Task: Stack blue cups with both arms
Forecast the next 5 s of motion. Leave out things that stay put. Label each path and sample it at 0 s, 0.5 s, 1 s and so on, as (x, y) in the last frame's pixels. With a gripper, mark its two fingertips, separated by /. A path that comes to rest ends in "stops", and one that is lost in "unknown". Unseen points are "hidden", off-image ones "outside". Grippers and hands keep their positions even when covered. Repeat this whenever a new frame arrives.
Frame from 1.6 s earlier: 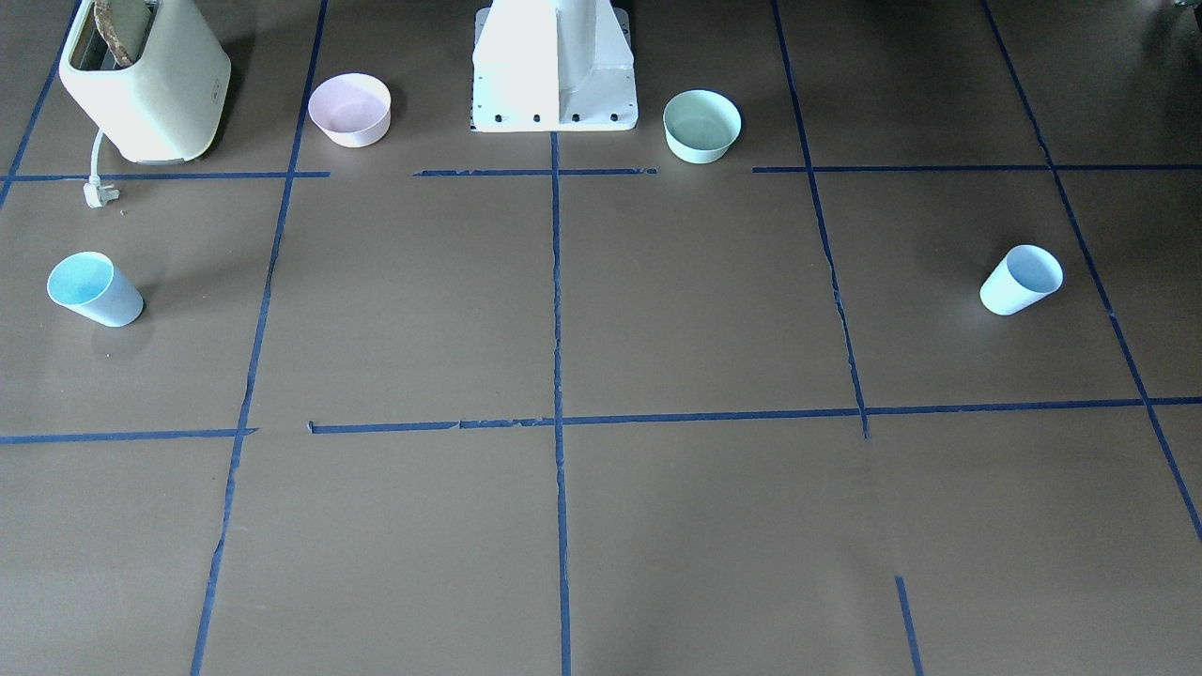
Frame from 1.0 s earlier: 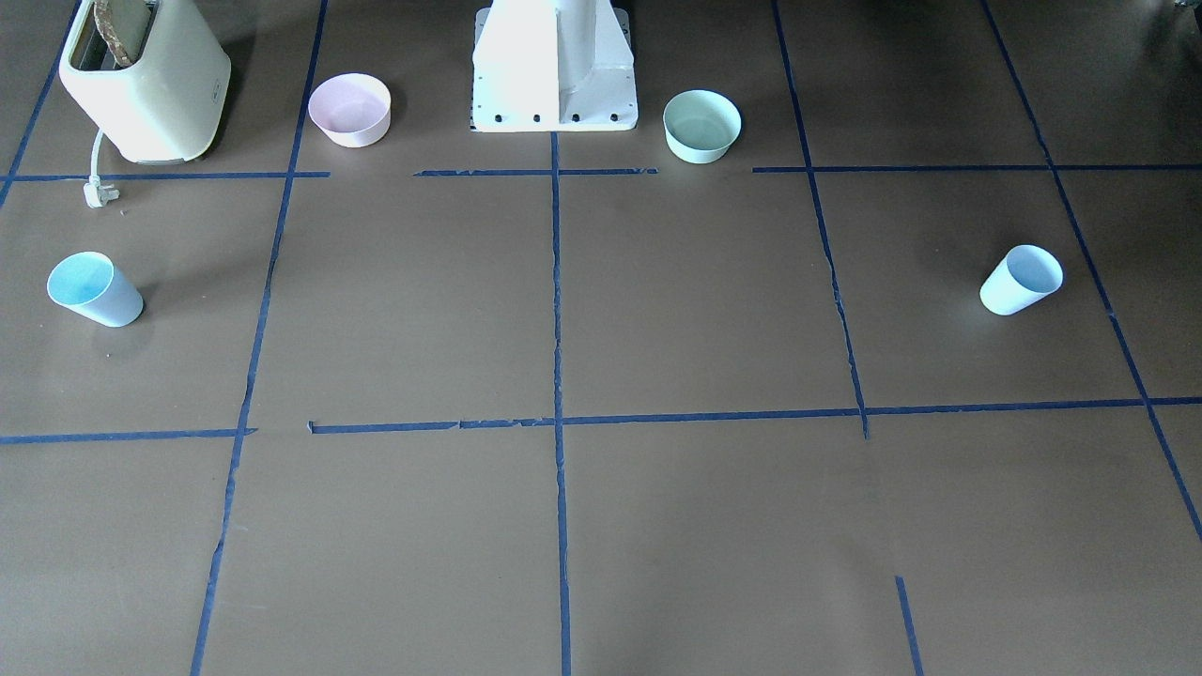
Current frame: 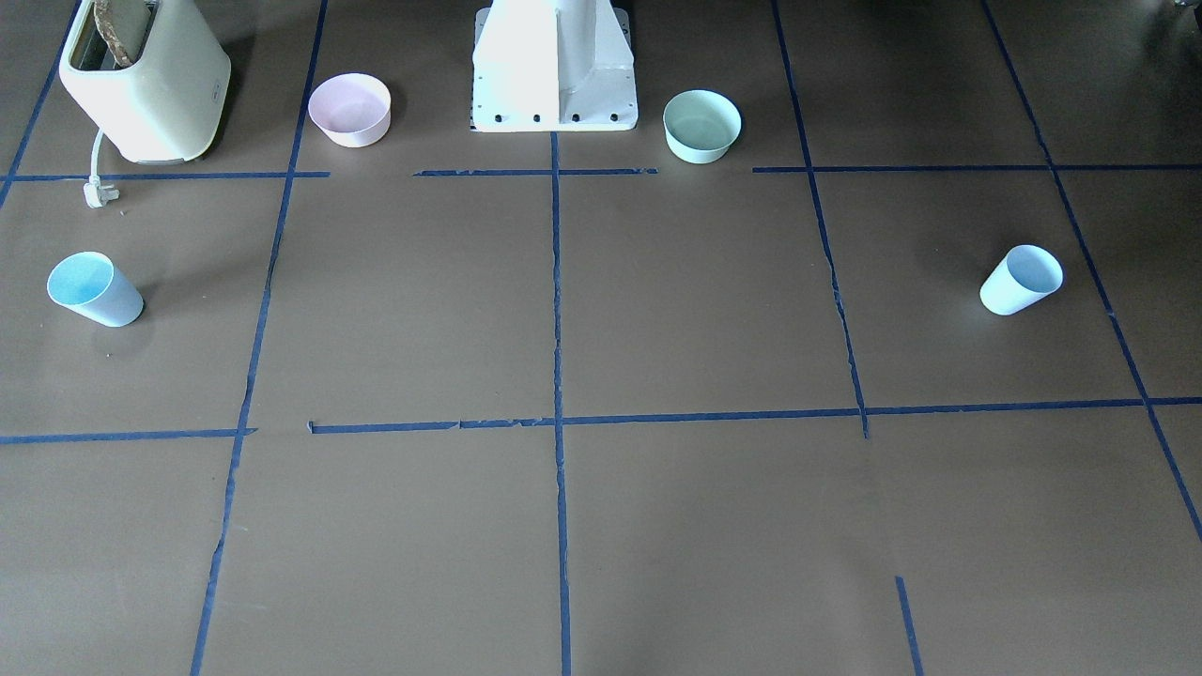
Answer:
pale blue cup: (1020, 280) (1020, 280) (1020, 280) (1020, 280) (1020, 280) (1009, 285) (995, 291) (875, 296) (639, 298) (556, 300) (555, 298)
robot's left gripper: outside outside (1148, 252)/(1089, 249) (1105, 258)/(1048, 257) (1093, 267)/(1036, 267) (1071, 272)/(1023, 272) (1042, 279)/(1025, 279) (924, 301)/(922, 301) (653, 287)/(651, 287) (577, 291)/(575, 292) (578, 288)/(576, 288)

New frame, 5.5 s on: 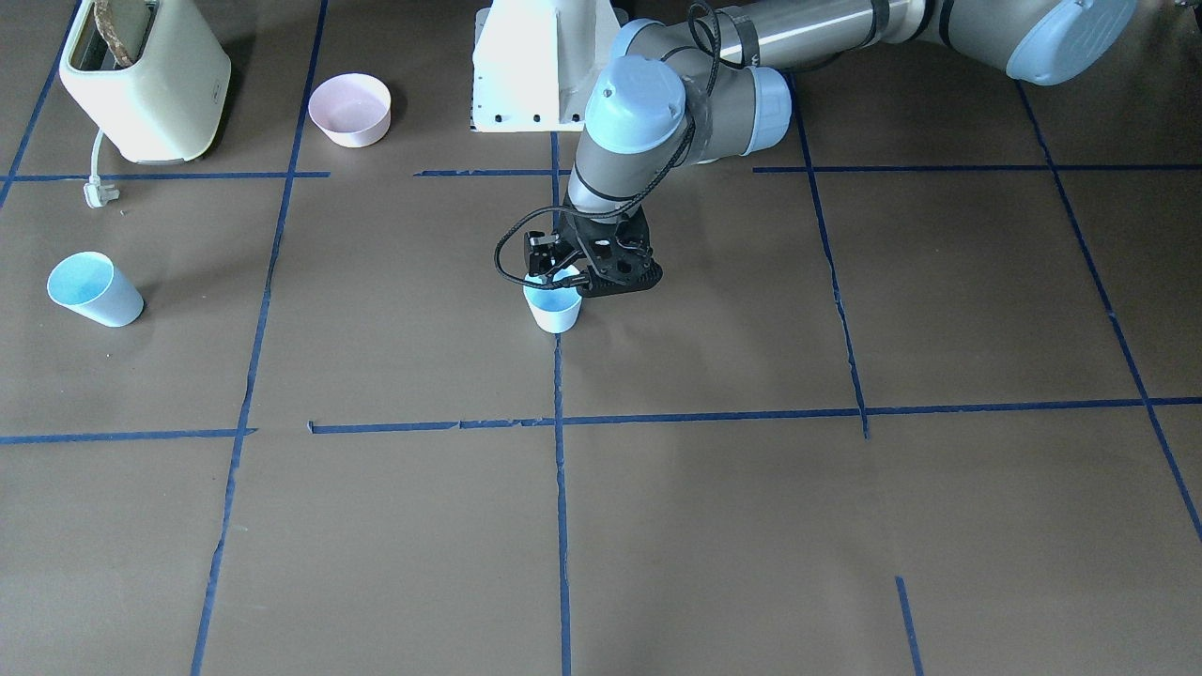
light blue cup: (96, 289) (96, 289) (96, 289) (96, 289) (99, 289) (190, 277) (344, 264) (505, 251) (529, 250) (538, 250) (542, 254)
robot's left gripper: (593, 277)/(548, 283) (614, 281)/(548, 289) (618, 284)/(552, 293) (618, 282)/(551, 290) (624, 274)/(556, 281) (661, 273)/(595, 281) (684, 269)/(618, 276) (710, 273)/(644, 282) stops
robot's right gripper: outside (33, 279)/outside (70, 275)/outside (94, 277)/(29, 290) (93, 286)/(70, 291) (164, 283)/(162, 284) (373, 258)/(371, 258) (489, 248)/(487, 248) (506, 249)/(504, 249) (514, 250)/(511, 250) (516, 252)/(513, 252)

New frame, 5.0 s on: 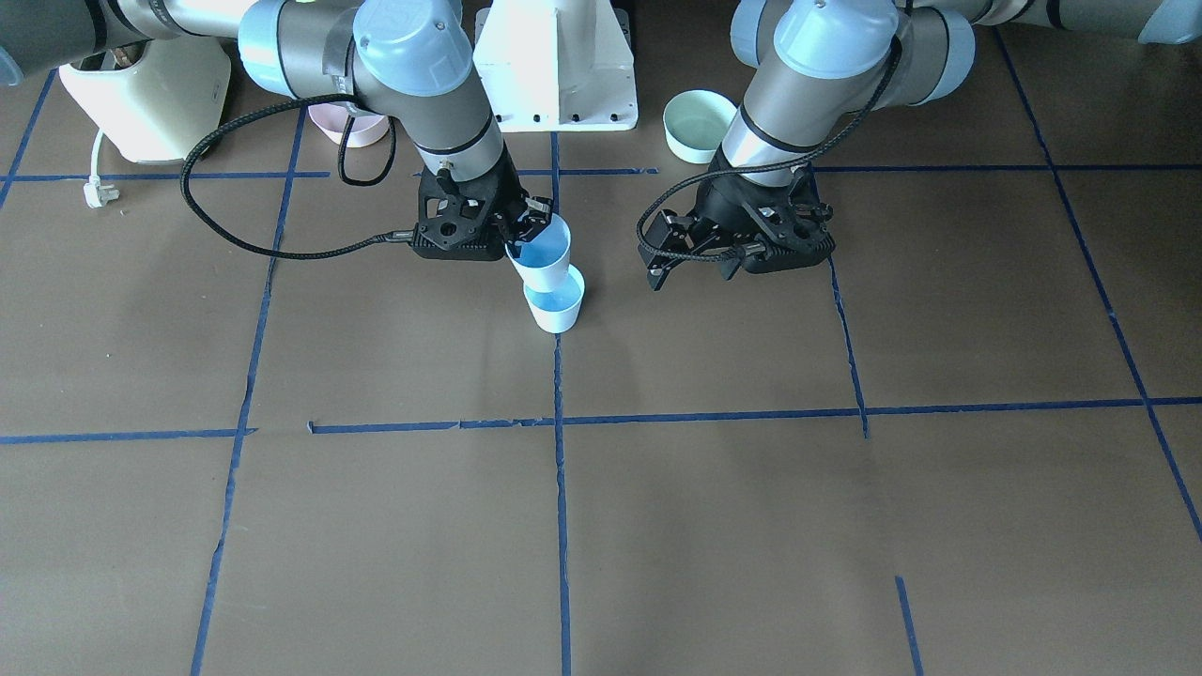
light blue cup: (541, 252) (550, 279) (554, 291) stops
robot's left gripper: (718, 276)/(653, 285) (720, 276)/(655, 286) (724, 277)/(659, 287) (801, 293)/(734, 296) (1016, 316)/(943, 306) outside/(1170, 288) outside outside outside outside outside
robot's right gripper: (516, 251)/(513, 251) (530, 264)/(513, 264) (551, 263)/(492, 260) (425, 261)/(356, 261) (194, 277)/(116, 288) outside outside outside stops

